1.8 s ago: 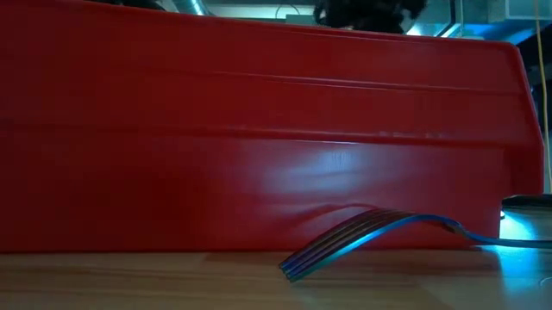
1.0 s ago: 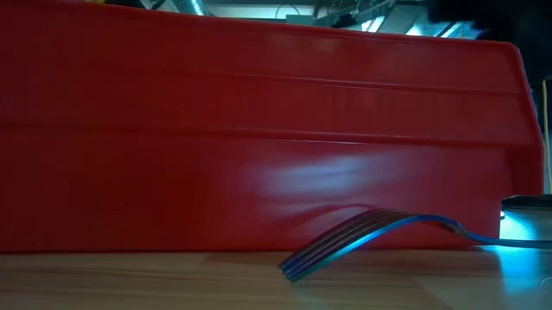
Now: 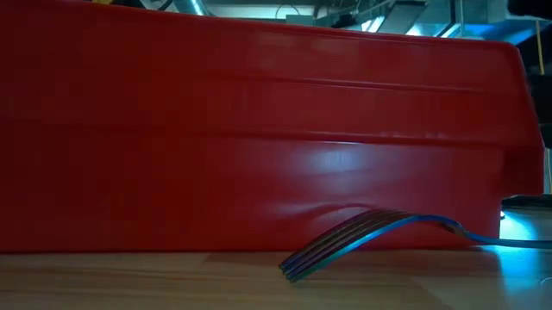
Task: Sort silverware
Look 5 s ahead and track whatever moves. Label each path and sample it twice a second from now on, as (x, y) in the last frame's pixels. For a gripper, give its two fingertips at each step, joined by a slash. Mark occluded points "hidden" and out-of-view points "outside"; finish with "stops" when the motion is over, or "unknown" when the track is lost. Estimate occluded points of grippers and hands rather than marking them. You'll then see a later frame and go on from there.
red plastic bin: (256, 138) (241, 136) stops
iridescent metal fork: (423, 234) (423, 234) (415, 228) (414, 225) hidden hidden hidden (338, 19) (336, 20) (315, 17) hidden
left gripper: outside outside outside outside outside outside (248, 8)/(248, 20) outside (252, 14)/(250, 20) (265, 9)/(263, 15) outside
right gripper: outside (543, 244)/(550, 251) outside outside outside outside outside (335, 26)/(354, 21) (335, 28)/(354, 22) (349, 36)/(364, 37) outside

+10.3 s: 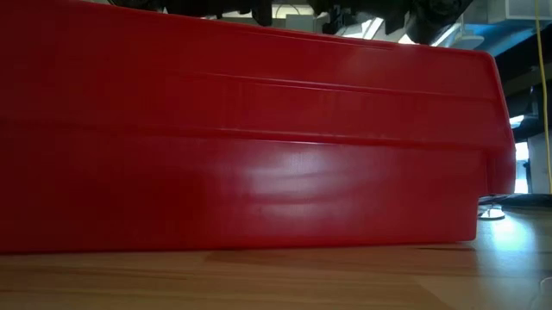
right gripper: outside outside (343, 7)/(345, 26) (359, 11)/(364, 27) stops

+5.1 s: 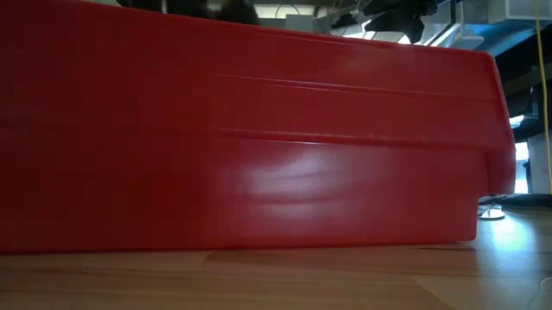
right gripper: (362, 12)/(365, 28) (335, 15)/(343, 27) (315, 18)/(326, 28) (307, 19)/(315, 31) (305, 19)/(313, 32) (305, 19)/(313, 32) (305, 19)/(313, 32) (298, 18)/(304, 27) (288, 17)/(292, 22) (281, 19)/(284, 22) (277, 23)/(279, 25)

